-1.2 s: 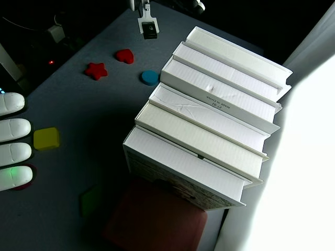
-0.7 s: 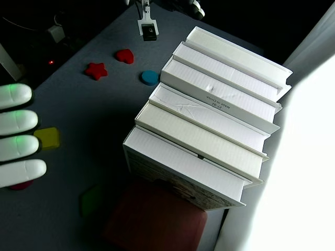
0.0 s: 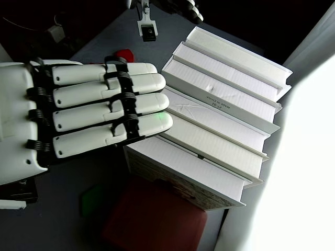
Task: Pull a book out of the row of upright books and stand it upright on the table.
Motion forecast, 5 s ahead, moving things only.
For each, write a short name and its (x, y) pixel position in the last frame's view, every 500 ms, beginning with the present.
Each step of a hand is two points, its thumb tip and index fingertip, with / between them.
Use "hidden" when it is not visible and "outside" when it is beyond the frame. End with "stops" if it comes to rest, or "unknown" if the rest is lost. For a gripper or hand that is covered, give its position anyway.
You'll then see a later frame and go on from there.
white book with dark cover and creased top: (201, 134) (201, 134) (182, 122) (159, 108) (149, 102) (147, 101) (143, 101) (139, 100) (120, 96) (91, 91) (70, 87)
book with brown picture cover: (181, 174) (181, 174) (181, 174) (181, 174) (181, 174) (180, 176) (178, 178) stops
cream book: (195, 152) (195, 152) (195, 152) (195, 152) (195, 152) (194, 153) (192, 156) (191, 159) (190, 159) (189, 159) (188, 157)
white book printed MADE IN CHINA: (214, 110) (214, 110) (214, 110) (214, 110) (214, 110) (214, 110) (214, 111) (213, 111) (211, 111) (206, 111) (203, 110)
plain white book: (222, 86) (222, 86) (222, 86) (222, 86) (222, 86) (222, 86) (222, 87) (222, 87) (220, 88) (218, 89) (216, 90)
left robot hand: (84, 139)/(172, 120) (112, 134)/(195, 120) (86, 118)/(166, 96) (47, 99)/(122, 67) (22, 84)/(100, 44) (31, 82)/(103, 40) (55, 89)/(113, 45) (80, 95)/(123, 50) (73, 89)/(107, 46) (46, 74)/(74, 37) (27, 63)/(54, 30)

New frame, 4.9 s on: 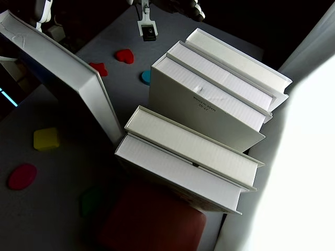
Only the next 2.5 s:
white book with dark cover and creased top: (68, 86) (79, 90) (90, 94) (99, 97) (100, 99) (102, 100)
book with brown picture cover: (176, 180) (178, 176) (181, 171) (183, 168) stops
cream book: (188, 158) (190, 153) (193, 149) (195, 145) stops
left robot hand: (24, 62)/(48, 29) (39, 69)/(77, 33) (55, 76)/(106, 37) (65, 83)/(128, 39) (47, 85)/(122, 33) (30, 87)/(116, 28)

